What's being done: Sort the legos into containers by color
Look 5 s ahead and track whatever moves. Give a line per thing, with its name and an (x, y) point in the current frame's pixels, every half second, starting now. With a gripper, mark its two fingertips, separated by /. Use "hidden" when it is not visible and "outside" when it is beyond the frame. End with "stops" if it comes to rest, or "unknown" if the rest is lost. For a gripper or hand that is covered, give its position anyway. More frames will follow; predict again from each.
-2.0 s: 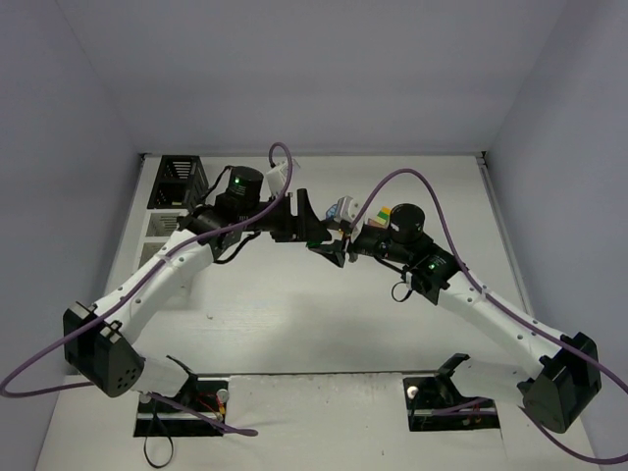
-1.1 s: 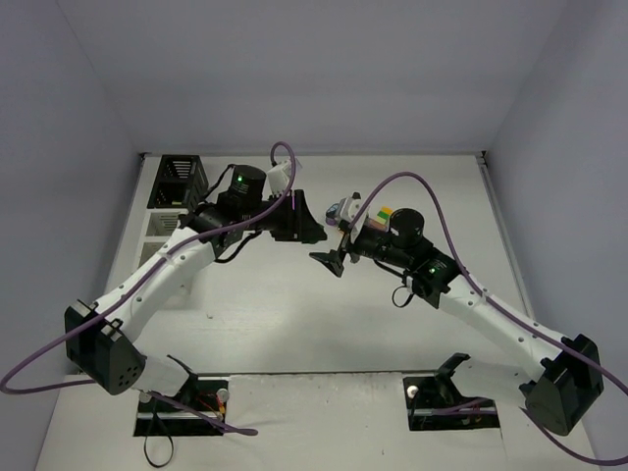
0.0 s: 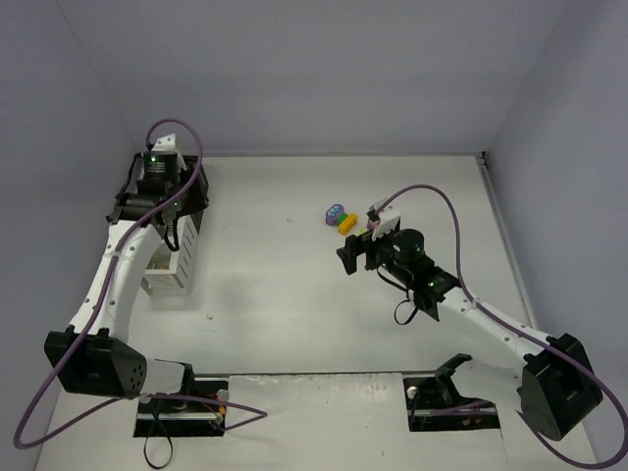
lime lego brick: (366, 235) (366, 235) (366, 235) hidden (366, 235) (366, 235) (366, 235) (366, 235) (363, 241) (348, 219) hidden
robot's left gripper: (194, 202)/(202, 199) (158, 216)/(165, 212) (155, 228)/(169, 220) (184, 209)/(200, 204) (294, 217)/(309, 224) (348, 219)/(356, 229) (358, 228)/(364, 238) (361, 230)/(368, 239) (361, 237)/(364, 242) (333, 210)/(338, 214) (208, 189)/(215, 187)
robot's right gripper: (340, 250)/(369, 236) (342, 248)/(371, 237) (342, 248)/(371, 237) (352, 243)/(379, 237) (383, 240)/(403, 244) (390, 245)/(408, 251) (388, 244)/(407, 250) (388, 248)/(406, 253) (387, 250)/(406, 256) (385, 252)/(403, 257) (383, 252)/(400, 256)

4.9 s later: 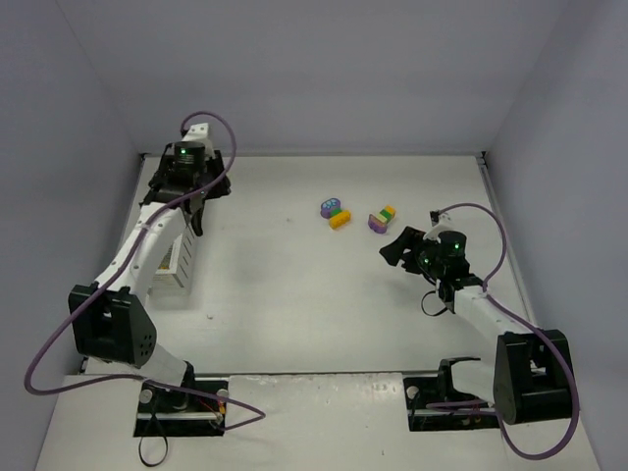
purple lego with blue flower print: (331, 207) (331, 207) (331, 207) (331, 207) (331, 207) hidden hidden hidden (308, 231) (300, 232) (299, 234)
green lego brick: (336, 213) (336, 213) (336, 213) (336, 213) hidden (336, 213) hidden hidden (315, 236) (312, 239) (311, 242)
long yellow lego brick: (339, 219) (339, 219) (339, 219) (339, 219) (339, 219) (339, 219) (336, 223) (336, 222) hidden hidden (317, 246)
robot's left gripper: (218, 185)/(226, 184) (164, 198)/(171, 195) (162, 197)/(174, 192) (173, 187)/(190, 180) (210, 205)/(228, 202) (214, 211)/(232, 208) (217, 212)/(234, 209) (219, 211)/(236, 209) (234, 205)/(250, 204) (263, 216)/(280, 217) (280, 230)/(296, 231)
robot's right gripper: (383, 252)/(400, 257) (382, 252)/(398, 256) (380, 252)/(397, 257) (376, 252)/(394, 256) (335, 218)/(361, 207) (327, 220)/(352, 206) (327, 228)/(352, 215) (330, 225)/(346, 216) (333, 243)/(347, 233) (307, 254)/(321, 237) (306, 255)/(320, 238)

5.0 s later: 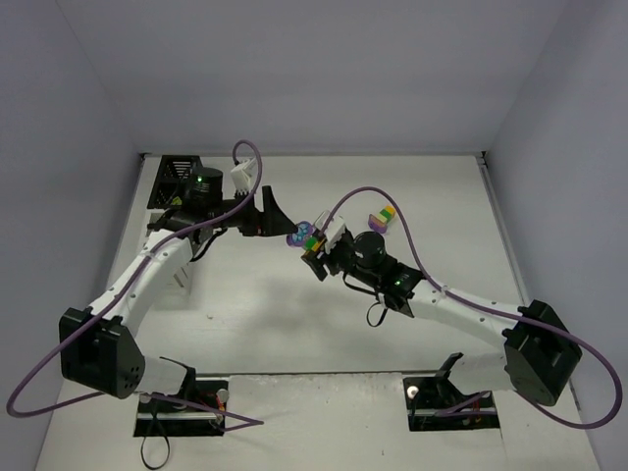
purple lego with blue flower print: (299, 234) (301, 234) (303, 235) (302, 233) (286, 222) (255, 219) (238, 217) (249, 218) (270, 227) (280, 232) (275, 230)
green lego brick: (311, 242) (312, 243) (312, 245) (311, 243) (296, 231) (267, 225) (250, 222) (260, 224) (281, 234) (297, 243) (303, 250)
long yellow lego brick: (317, 246) (317, 249) (317, 252) (317, 254) (318, 254) hidden hidden (308, 279) stops
robot's left gripper: (279, 229)/(295, 229) (295, 239)/(301, 240) (296, 240)/(300, 240) (297, 239)/(301, 239) (269, 218)/(274, 218) (220, 206)/(227, 205) (233, 220)/(239, 220) (242, 222)/(247, 222) (264, 229)/(269, 229) (277, 239)/(281, 238) (279, 241)/(283, 241)
robot's right gripper: (306, 255)/(320, 238) (306, 257)/(319, 239) (307, 258)/(321, 241) (310, 261)/(324, 244) (311, 264)/(324, 247) (288, 257)/(299, 239) (300, 283)/(312, 268) (298, 287)/(315, 266) (293, 259)/(308, 236) (290, 252)/(305, 228) (292, 247)/(297, 238)

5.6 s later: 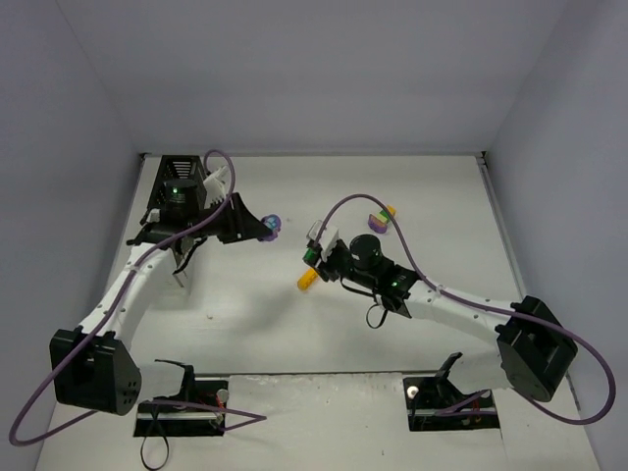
purple lego with blue flower print: (270, 228) hidden hidden (182, 173) hidden hidden hidden hidden hidden hidden hidden
green lego brick: (311, 257) (316, 257) (319, 258) (319, 258) (322, 259) (322, 251) (319, 250) hidden hidden hidden (170, 225)
robot's left gripper: (264, 233)/(268, 232) (201, 169)/(208, 167) (175, 164)/(181, 162) (169, 168)/(183, 164) (178, 160)/(199, 154) (283, 216)/(299, 216) (309, 242)/(323, 244) (317, 254)/(324, 255) (302, 247)/(307, 248) (199, 211)/(206, 210) (161, 220)/(168, 217)
robot's right gripper: (308, 258)/(313, 251) (317, 260)/(322, 253) (316, 260)/(321, 253) (315, 260)/(321, 253) (318, 262)/(323, 254) (319, 254)/(324, 246) (316, 252)/(320, 243) (314, 255)/(318, 246) (309, 265)/(326, 233) (313, 273)/(334, 248) (311, 270)/(333, 246)

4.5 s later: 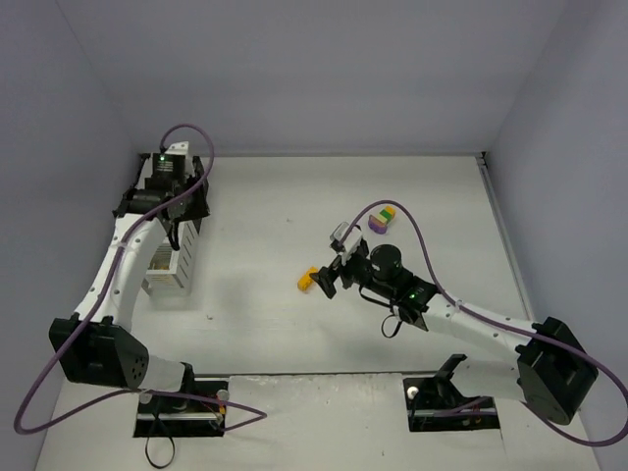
long yellow lego brick: (308, 279) (308, 279) (308, 279) (308, 279) (309, 279) (309, 279) hidden hidden (156, 250) (159, 259) (160, 261)
robot's left gripper: (198, 211)/(206, 210) (161, 220)/(168, 217) (155, 225)/(177, 217) (239, 206)/(263, 209) (302, 257)/(320, 268) (309, 274)/(315, 277) (281, 249)/(285, 250) (171, 230)/(175, 228) (142, 238)/(146, 235) (141, 246)/(153, 237) (148, 220)/(161, 212)
robot's right gripper: (313, 273)/(334, 248) (311, 270)/(333, 246) (312, 270)/(334, 246) (343, 242)/(369, 233) (385, 237)/(409, 243) (384, 237)/(408, 243) (382, 238)/(406, 243) (378, 241)/(402, 246) (376, 243)/(400, 248) (376, 243)/(400, 248) (381, 237)/(407, 244)

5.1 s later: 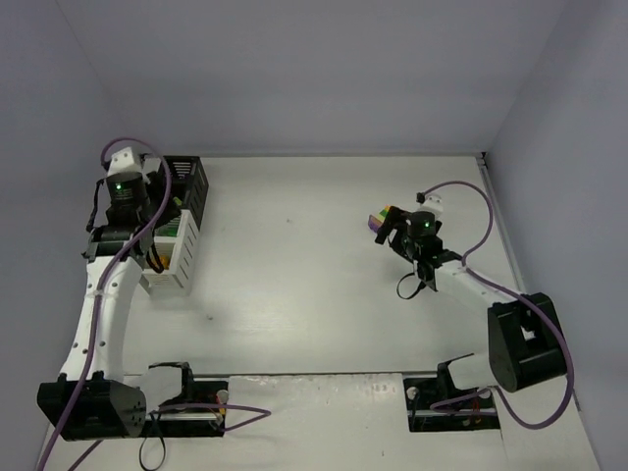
small yellow lego brick: (390, 210) hidden hidden hidden (333, 233) (327, 243) (323, 256) (321, 258) (281, 243) (196, 241) (162, 250)
purple, lime and green lego stack: (380, 222) (380, 222) (380, 222) (369, 229) (343, 245) (340, 255) (338, 265) stops
robot's left gripper: (160, 209)/(173, 202) (207, 226)/(220, 224) (210, 225)/(223, 224) (212, 225)/(225, 224) (239, 227)/(252, 226) (291, 245)/(309, 245) (315, 247)/(332, 249) (322, 248)/(328, 250) (282, 233)/(287, 234) (174, 239)/(182, 236) (150, 246)/(156, 242)
robot's right gripper: (382, 231)/(408, 240) (380, 210)/(403, 221) (377, 211)/(397, 221) (377, 214)/(384, 217) (340, 238)/(347, 234) (328, 251)/(333, 243) (324, 261)/(329, 253) stops

